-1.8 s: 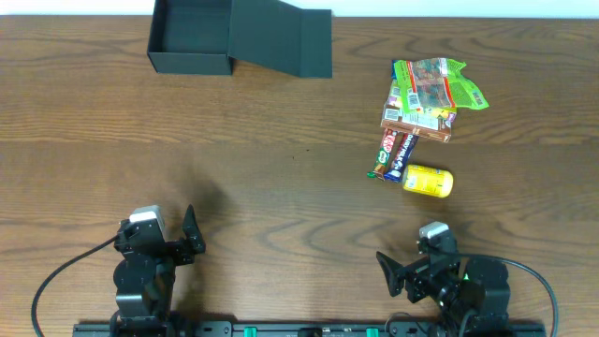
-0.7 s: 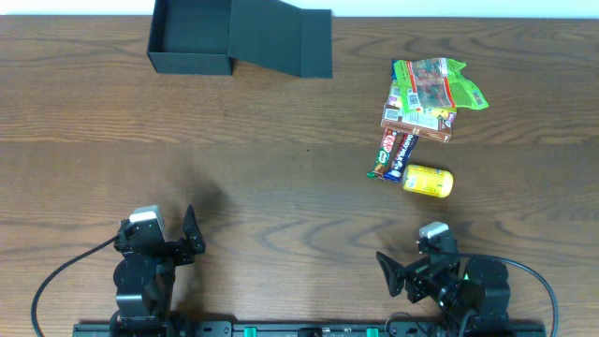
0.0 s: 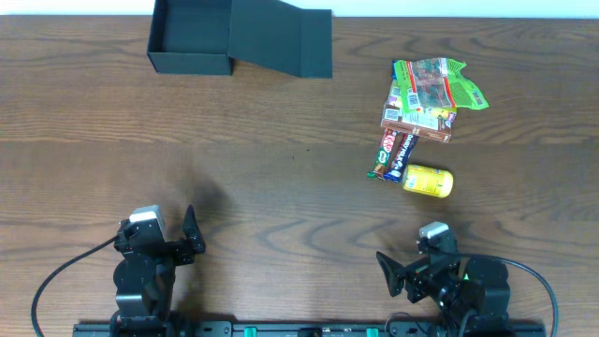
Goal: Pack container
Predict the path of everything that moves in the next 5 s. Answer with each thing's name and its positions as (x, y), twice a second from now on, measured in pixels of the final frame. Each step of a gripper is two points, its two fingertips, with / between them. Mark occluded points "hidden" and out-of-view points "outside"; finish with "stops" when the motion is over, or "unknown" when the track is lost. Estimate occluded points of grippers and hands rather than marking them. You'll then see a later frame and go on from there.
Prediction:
black box with hinged lid: (238, 36) (238, 36) (238, 36) (238, 36) (238, 36) (238, 36) (238, 36) (238, 38) (240, 49) (242, 63) (242, 64)
left gripper: (146, 210)/(191, 205) (142, 196)/(192, 192) (138, 164)/(192, 161) (134, 106)/(194, 106) (137, 55)/(198, 56) (151, 36)/(207, 36) (161, 45)/(214, 45) (166, 52)/(216, 52) (171, 67)/(218, 65) (178, 80)/(223, 75) (165, 39)/(218, 31)

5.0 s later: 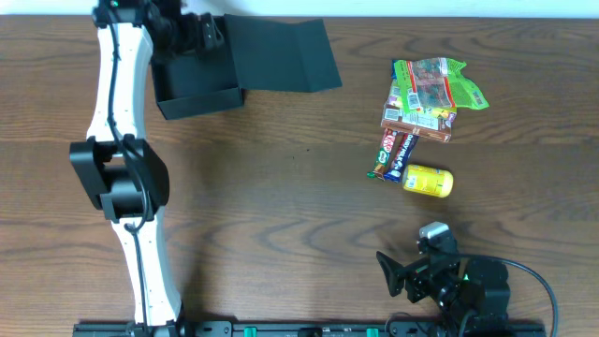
black box with hinged lid: (242, 64) (242, 64) (242, 64) (245, 69) (271, 78) (293, 84) (308, 88) stops
left gripper: (165, 39)/(218, 31) (131, 51)/(183, 47) (139, 94)/(176, 93) (154, 111)/(170, 109) (188, 125)/(202, 121) (226, 135)/(239, 133) (269, 142)/(282, 145) (251, 100)/(282, 107) (233, 57)/(283, 69) (231, 71)/(273, 84) (235, 79)/(265, 89)

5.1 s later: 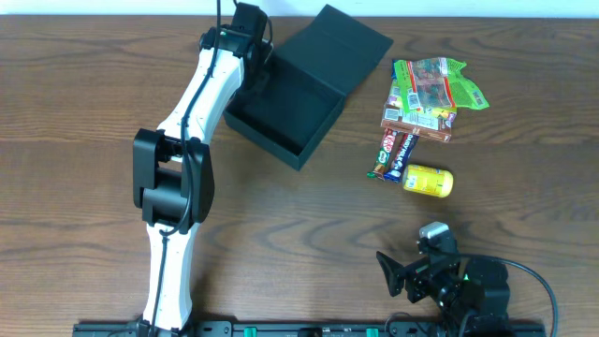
black box with hinged lid: (308, 88) (305, 89) (291, 92) stops
left gripper: (236, 78)/(264, 87) (234, 103)/(249, 109) (229, 124)/(245, 126) (241, 130)/(255, 130) (243, 131)/(258, 131) (239, 122)/(264, 125) (232, 68)/(280, 73) (220, 42)/(274, 45) stops
right gripper: (377, 252)/(421, 234) (377, 252)/(421, 234) (377, 252)/(421, 234) (377, 252)/(421, 234) (377, 252)/(421, 234) (377, 252)/(421, 234) (377, 252)/(421, 234) (377, 252)/(421, 234) (380, 227)/(427, 202) (386, 207)/(433, 184) (404, 152)/(457, 137)

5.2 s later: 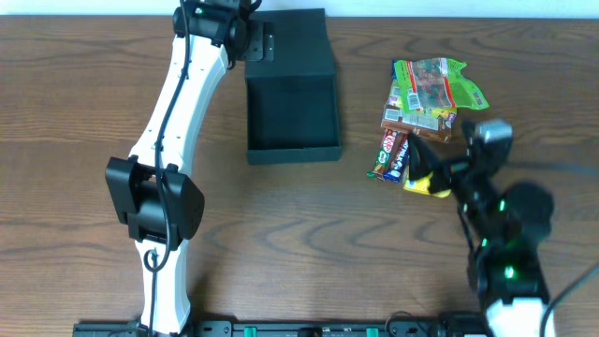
green snack bag: (436, 85) (436, 85) (436, 85) (436, 85) (436, 85) (436, 85) (435, 84) (434, 82) (421, 80) (383, 76) (344, 71)
left gripper: (217, 39)/(271, 42) (217, 41)/(271, 45) (217, 44)/(271, 48) (217, 49)/(271, 53) (217, 50)/(271, 53) (217, 49)/(271, 52) (217, 49)/(271, 52) (217, 49)/(271, 52) (210, 49)/(265, 51) (190, 49)/(244, 49) (171, 49)/(223, 46)
right gripper: (410, 134)/(465, 122) (389, 108)/(438, 87) (450, 111)/(457, 73) (450, 110)/(444, 74) (445, 114)/(436, 91) (451, 100)/(442, 83) (454, 98)/(448, 85) (458, 97)/(454, 89) (446, 92)/(443, 86) (402, 79)/(400, 73) (358, 67)/(356, 60)

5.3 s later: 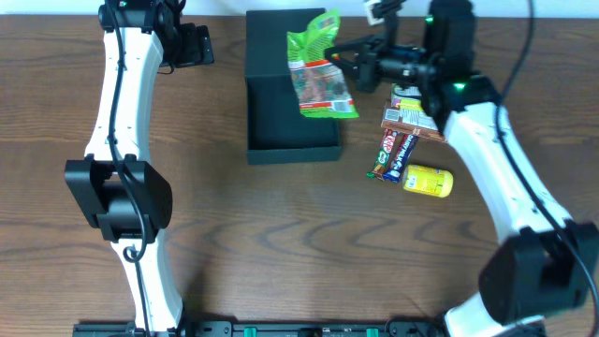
green snack bag: (319, 68) (306, 87) (293, 107) (288, 113) (289, 114) (288, 116) (287, 119) (286, 122) (286, 124) (286, 126) (281, 122)
left gripper: (157, 49)/(210, 45) (158, 49)/(210, 46) (159, 49)/(211, 46) (159, 51)/(212, 49) (174, 65)/(217, 62) (199, 85)/(227, 82) (224, 105)/(237, 102) (234, 113)/(241, 110) stops
right gripper: (328, 58)/(328, 51) (307, 74)/(307, 68) (286, 90)/(286, 84) (292, 88)/(289, 78) (302, 92)/(296, 76) (302, 107)/(297, 88) (303, 122)/(297, 100) (303, 121)/(296, 100) (303, 120)/(291, 105) (302, 131)/(288, 124) (292, 127)/(284, 122)

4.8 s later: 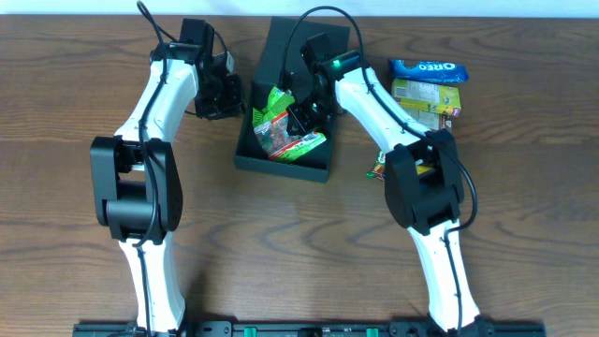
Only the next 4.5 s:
green snack bag: (285, 127) (274, 115) (276, 119) (277, 124) stops
right gripper: (301, 135)/(291, 129) (277, 115)/(273, 110) (280, 110)/(273, 98) (284, 106)/(272, 86) (299, 97)/(292, 88) (292, 117)/(285, 115) (289, 124)/(282, 122) (287, 122)/(280, 120) (283, 117)/(276, 115) (282, 118)/(275, 116)

